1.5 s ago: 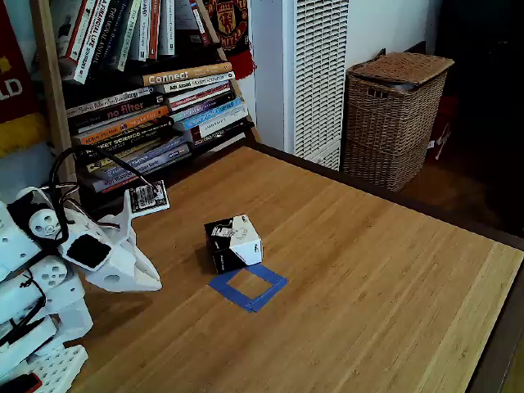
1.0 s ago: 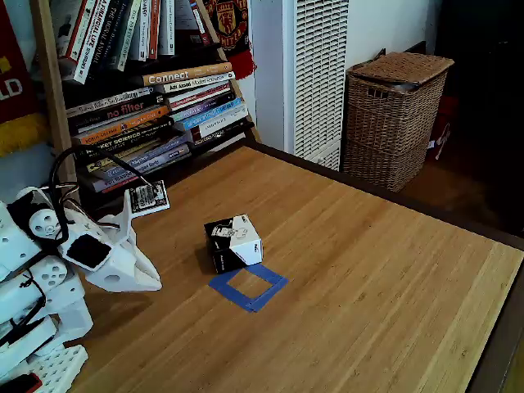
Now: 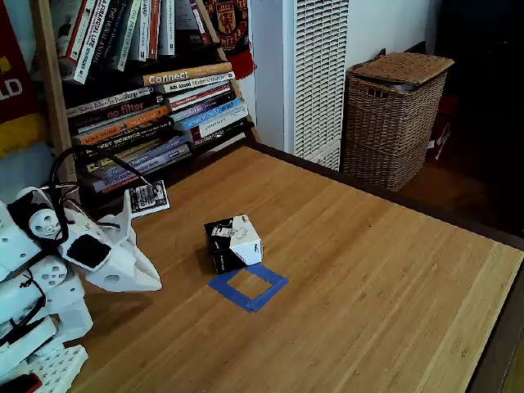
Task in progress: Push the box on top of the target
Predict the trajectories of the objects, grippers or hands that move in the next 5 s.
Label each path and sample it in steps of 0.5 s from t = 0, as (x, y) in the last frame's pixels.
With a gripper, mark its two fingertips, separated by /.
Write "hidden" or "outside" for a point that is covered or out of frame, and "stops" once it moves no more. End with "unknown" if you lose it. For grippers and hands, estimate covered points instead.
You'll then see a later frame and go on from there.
gripper: (160, 281)/(161, 282) (159, 281)/(159, 281) (161, 277)/(161, 277) (160, 261)/(160, 261) (156, 236)/(156, 236) (184, 199)/(184, 199) (195, 192)/(195, 192) (207, 196)/(207, 196) (227, 210)/(227, 210) (228, 221)/(228, 221) (216, 230)/(216, 230)

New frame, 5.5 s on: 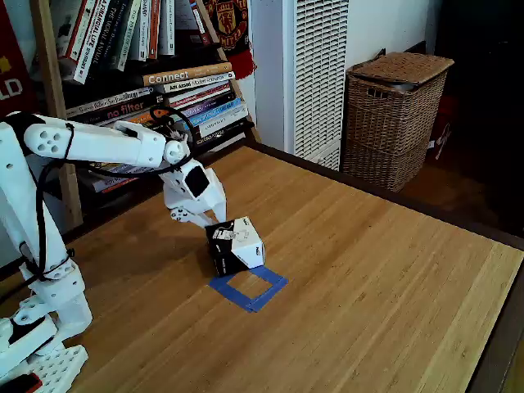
black and white box: (235, 246) (237, 250) (239, 254) (240, 258) (242, 262) (244, 265) stops
gripper: (217, 235)/(217, 235) (219, 241)/(219, 241) (219, 246)/(219, 246) (213, 254)/(213, 254) (212, 257)/(212, 257) (210, 266)/(210, 266) (208, 269)/(208, 269) (207, 257)/(207, 257) (213, 256)/(213, 256) (220, 252)/(220, 252) (228, 252)/(228, 252)

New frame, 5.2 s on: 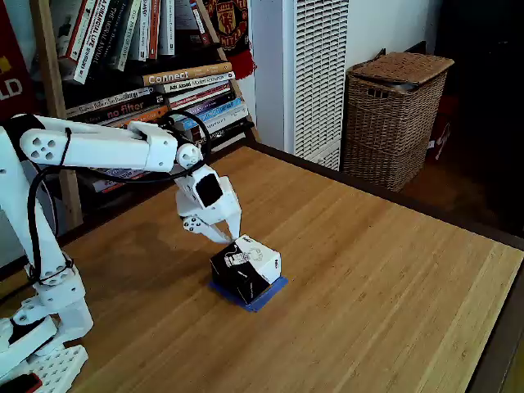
gripper: (228, 252)/(228, 252) (223, 252)/(223, 252) (210, 259)/(210, 259) (211, 267)/(211, 267) (211, 272)/(211, 272) (201, 258)/(201, 258) (200, 239)/(200, 239) (191, 245)/(191, 245) (179, 237)/(179, 237) (174, 249)/(174, 249) (177, 267)/(177, 267)

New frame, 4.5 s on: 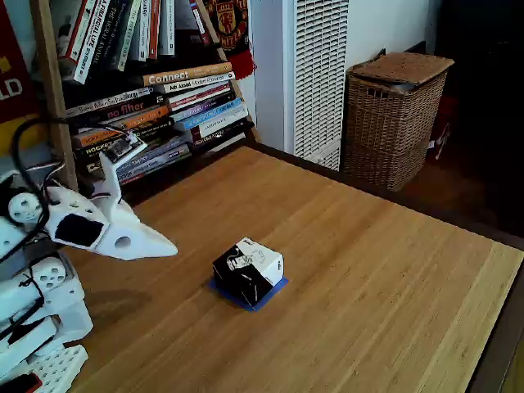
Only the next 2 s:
gripper: (174, 249)/(174, 249) (177, 267)/(177, 267) (176, 270)/(176, 270) (161, 282)/(161, 282) (160, 281)/(160, 281)

